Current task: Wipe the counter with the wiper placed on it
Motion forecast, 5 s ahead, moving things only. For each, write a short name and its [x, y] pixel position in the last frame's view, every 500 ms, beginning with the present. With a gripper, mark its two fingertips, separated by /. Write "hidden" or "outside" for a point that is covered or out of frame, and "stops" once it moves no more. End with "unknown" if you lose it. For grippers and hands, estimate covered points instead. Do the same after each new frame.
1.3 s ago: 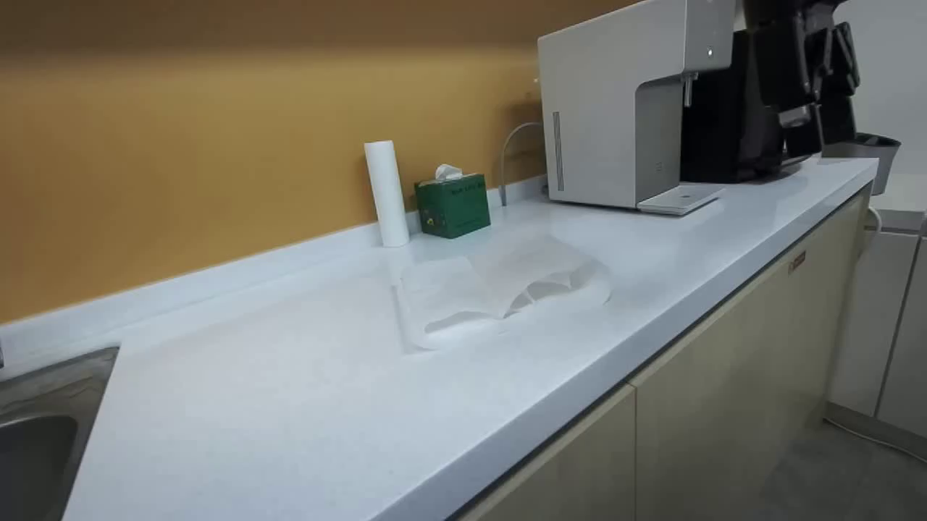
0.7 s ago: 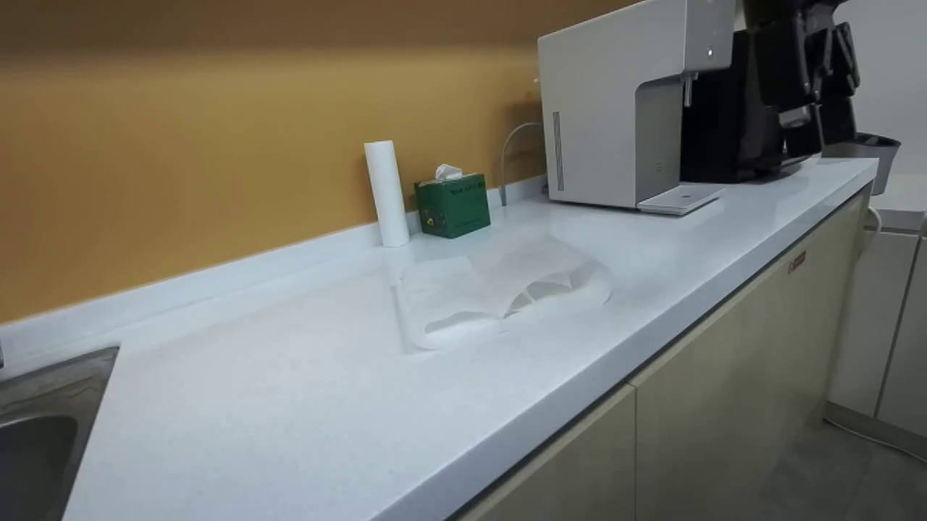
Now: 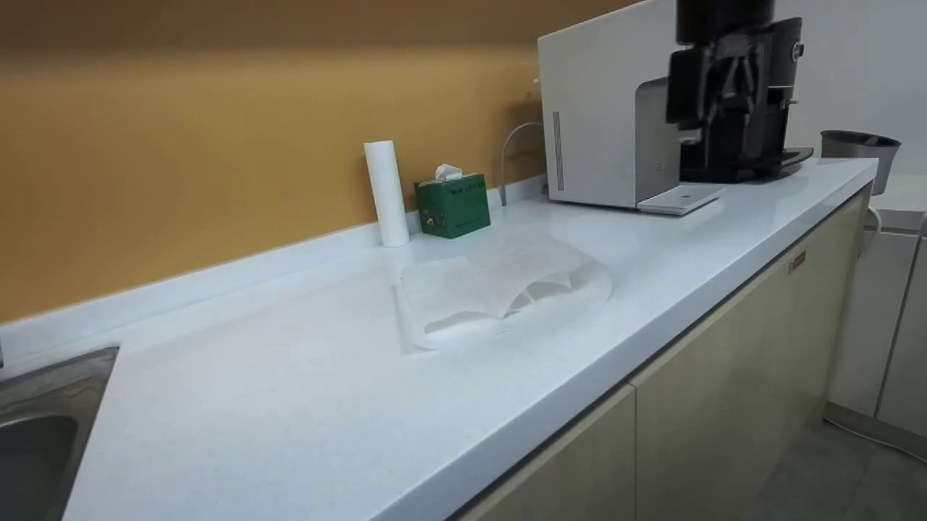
white paper towel sheet: [497, 289] [497, 289] [497, 289] [497, 289] [495, 290] [504, 285] [525, 272] [569, 261] [602, 265] [567, 292] [550, 273]
gripper: [728, 151]/[692, 167] [642, 182]/[606, 200] [632, 183]/[596, 201] [590, 213]/[552, 233] [554, 244]/[515, 264] [531, 262]/[511, 273] [550, 258]/[549, 258] [616, 242]/[615, 242] [656, 257]/[656, 257] [603, 288]/[602, 288] [543, 282]/[543, 282]

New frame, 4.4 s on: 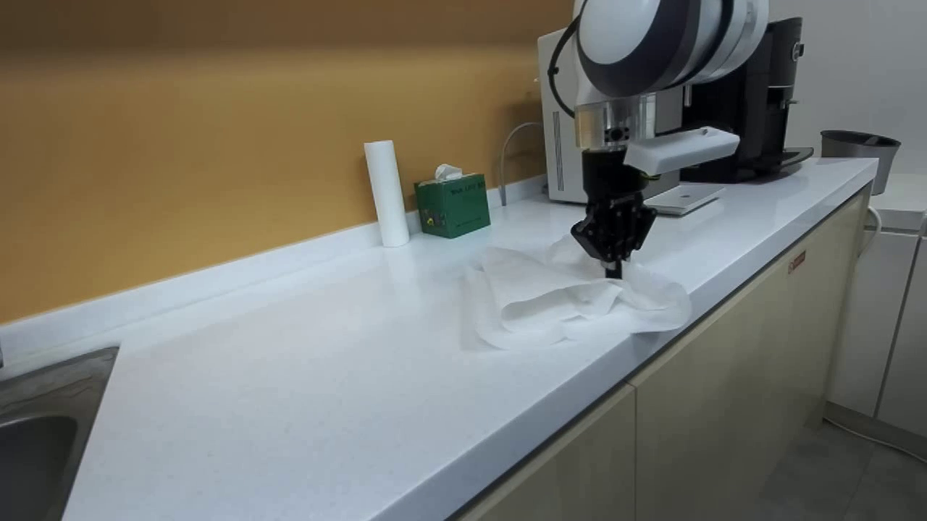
white paper towel sheet: [571, 295] [554, 277] [537, 258] [531, 256] [547, 288] [542, 309] [514, 291] [529, 249] [574, 239] [591, 258] [578, 276]
gripper: [616, 282]/[616, 282] [553, 288]/[552, 288] [542, 253]/[541, 254] [587, 239]/[586, 239] [618, 260]/[617, 261] [586, 295]/[586, 295] [545, 273]/[545, 273] [565, 231]/[564, 231] [624, 220]/[624, 221] [647, 238]/[646, 238] [615, 253]/[614, 254]

